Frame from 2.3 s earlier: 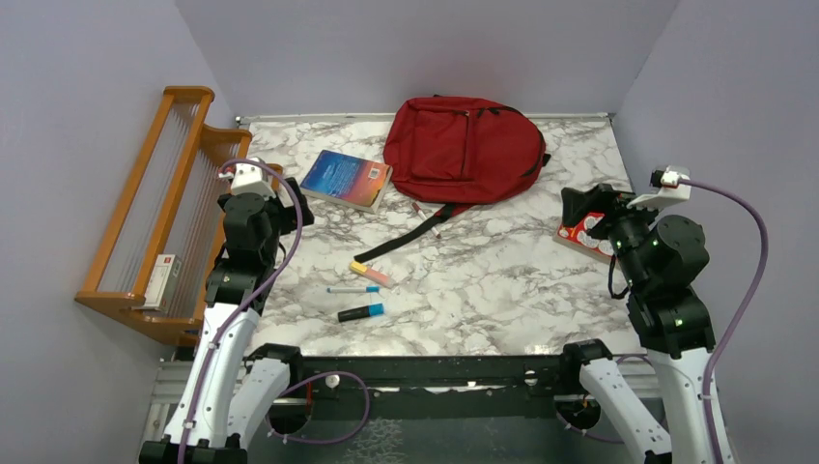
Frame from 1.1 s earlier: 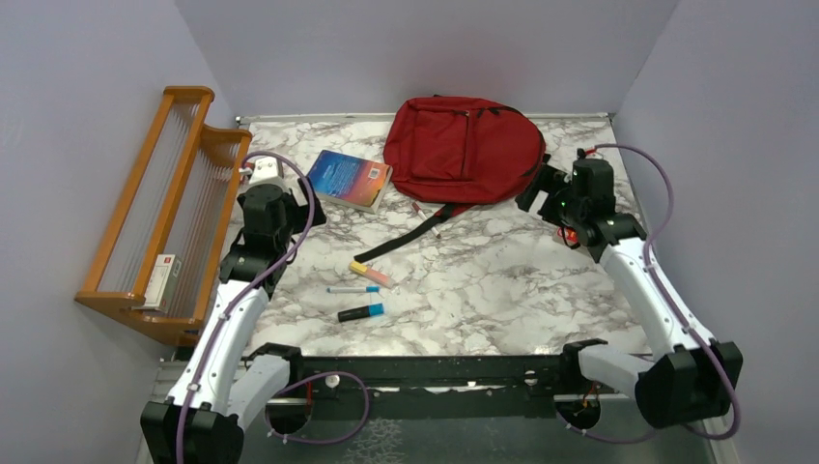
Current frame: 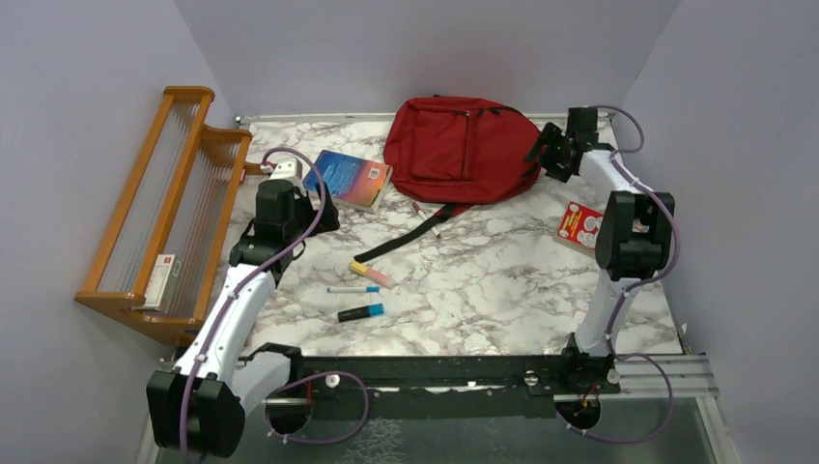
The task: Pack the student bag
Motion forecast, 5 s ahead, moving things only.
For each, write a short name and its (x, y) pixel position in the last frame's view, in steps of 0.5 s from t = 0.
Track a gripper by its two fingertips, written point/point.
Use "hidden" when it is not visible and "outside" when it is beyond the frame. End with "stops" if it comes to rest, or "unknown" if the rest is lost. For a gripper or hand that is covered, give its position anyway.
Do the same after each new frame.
red backpack: (465, 151) (465, 151) (467, 147) (494, 131) (529, 134) (514, 179) (503, 192) (502, 196) (506, 196) (507, 197) (485, 208)
robot's left gripper: (300, 217)/(336, 211) (301, 217)/(336, 211) (300, 217)/(334, 211) (298, 217)/(332, 211) (301, 217)/(335, 211) (323, 212)/(354, 211) (356, 197)/(386, 200) (414, 191)/(439, 189) (457, 197)/(479, 194) (479, 191)/(479, 191) (452, 201)/(452, 201)
robot's right gripper: (524, 160)/(544, 173) (516, 162)/(529, 171) (521, 151)/(521, 151) (541, 82)/(541, 82) (558, 77)/(558, 77) (521, 147)/(521, 147) (529, 203)/(529, 203) (531, 213)/(531, 213) (532, 213)/(532, 213) (534, 215)/(534, 215) (520, 216)/(520, 216)

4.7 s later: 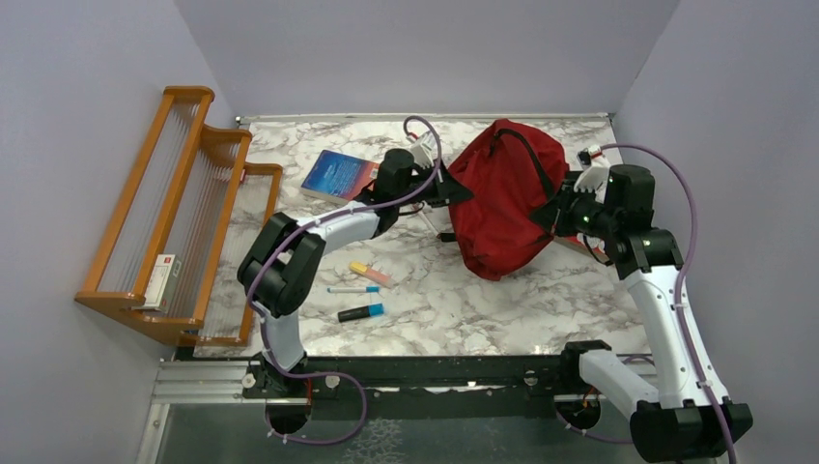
red backpack: (507, 197) (470, 216) (482, 200) (491, 199) (481, 208) (473, 206) stops
white pen with red cap: (426, 219) hidden (377, 228) stops
robot's left gripper: (472, 192)/(472, 192) (443, 199)/(443, 199) (470, 172)/(470, 172) (502, 139)/(502, 139) (462, 183)/(463, 184) (452, 199)/(458, 203) (454, 191)/(454, 191) stops
robot's right gripper: (530, 215)/(530, 215) (514, 215)/(514, 215) (538, 197)/(538, 197) (527, 216)/(527, 216) (509, 254)/(526, 260) (528, 209)/(545, 218) (526, 189)/(540, 196) (524, 172)/(536, 176) (521, 164)/(540, 164) (513, 171)/(529, 166) (505, 179)/(519, 171)

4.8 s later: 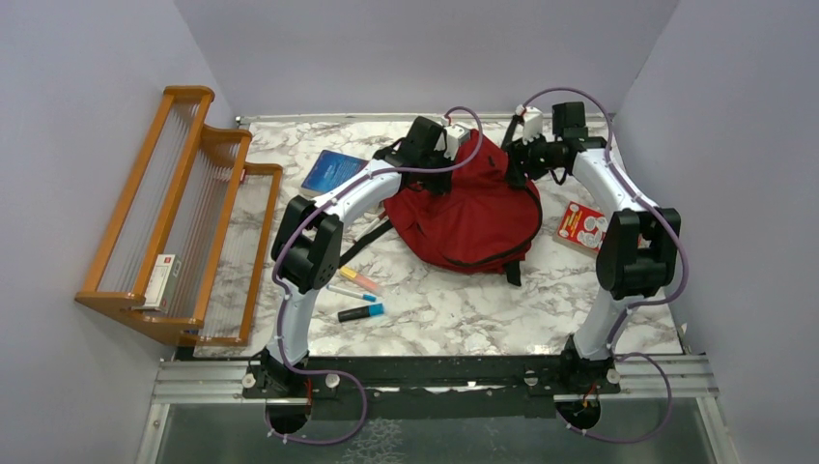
robot's left gripper: (449, 188)/(449, 188) (449, 188)/(449, 188) (449, 188)/(449, 188) (449, 188)/(449, 188) (448, 187)/(448, 187) (445, 186)/(445, 186) (448, 172)/(448, 172) (450, 173)/(450, 173) (458, 178)/(458, 178) (440, 173)/(459, 182) (445, 180)/(465, 193)
robot's right gripper: (505, 179)/(518, 171) (505, 188)/(517, 180) (506, 188)/(513, 183) (513, 180)/(513, 180) (519, 174)/(519, 174) (522, 181)/(522, 181) (511, 205)/(511, 205) (504, 218)/(504, 218) (490, 223)/(490, 223) (499, 212)/(499, 212) (503, 209)/(503, 209)

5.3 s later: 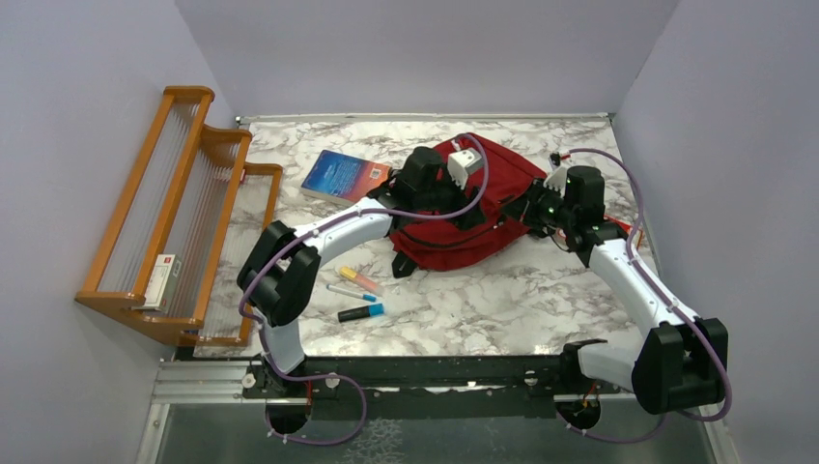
robot's left gripper: (470, 203)/(485, 219) (490, 206)/(500, 219) (500, 209)/(506, 217) (503, 215)/(504, 217) (503, 220)/(503, 220) (503, 220)/(503, 220) (503, 221)/(503, 221) (502, 223)/(502, 223) (497, 231)/(497, 231) (487, 235)/(487, 235) (470, 230)/(470, 230)
robot's right gripper: (503, 208)/(503, 208) (502, 207)/(502, 207) (503, 207)/(503, 207) (502, 207)/(502, 207) (508, 203)/(512, 204) (517, 204)/(529, 207) (512, 224)/(524, 233) (509, 228)/(519, 240) (509, 236)/(509, 236) (516, 235)/(516, 235) (527, 228)/(527, 228)

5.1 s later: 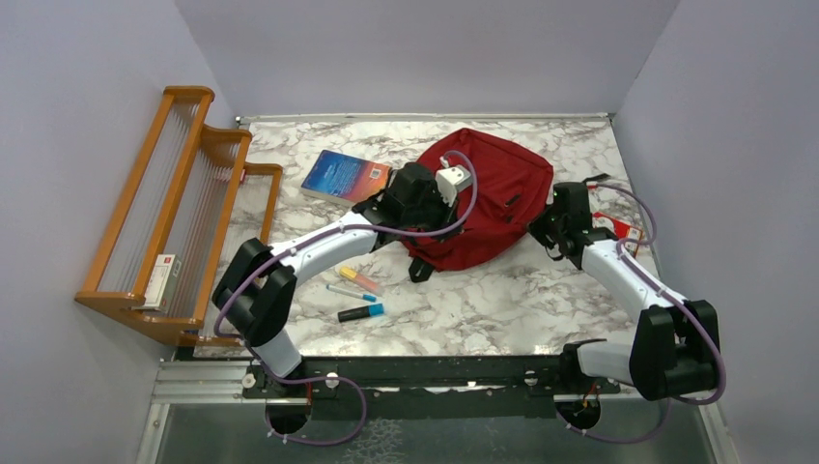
robot's left gripper: (461, 228)/(461, 228) (432, 227)/(432, 227) (435, 216)/(435, 216) (435, 212)/(435, 212) (439, 214)/(439, 214) (438, 216)/(438, 216) (435, 213)/(435, 213) (407, 195)/(407, 195) (396, 167)/(396, 167) stops
robot's right gripper: (529, 225)/(529, 225) (531, 220)/(531, 220) (526, 202)/(545, 207) (478, 227)/(488, 214) (448, 242)/(457, 218) (443, 236)/(450, 217) (449, 225)/(449, 225) (461, 219)/(461, 219) (476, 221)/(477, 221) (465, 227)/(476, 220) (417, 189)/(430, 182)

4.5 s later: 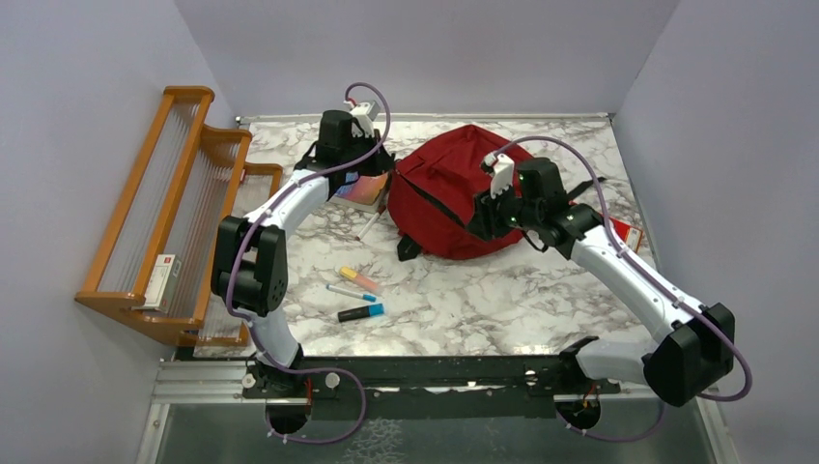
red backpack: (463, 192) (465, 192) (466, 192) (463, 196) (461, 206) (464, 219) (467, 229) (467, 235) (466, 235) (466, 235) (471, 230)
robot's left gripper: (395, 163)/(395, 163) (397, 163)/(397, 163) (398, 163)/(398, 163) (399, 164)/(399, 164) (399, 168)/(399, 168) (404, 176)/(404, 176) (410, 193)/(410, 193) (396, 187)/(409, 188) (392, 220)/(413, 223) (386, 254)/(410, 253) (407, 247)/(412, 247)
robot's right gripper: (466, 228)/(477, 220) (418, 190)/(431, 182) (397, 194)/(410, 186) (397, 195)/(397, 195) (403, 223)/(403, 223) (423, 250)/(423, 250) (442, 271)/(442, 271) (444, 287)/(447, 280) (448, 267)/(457, 254) (473, 258)/(492, 249) (471, 259)/(491, 251)

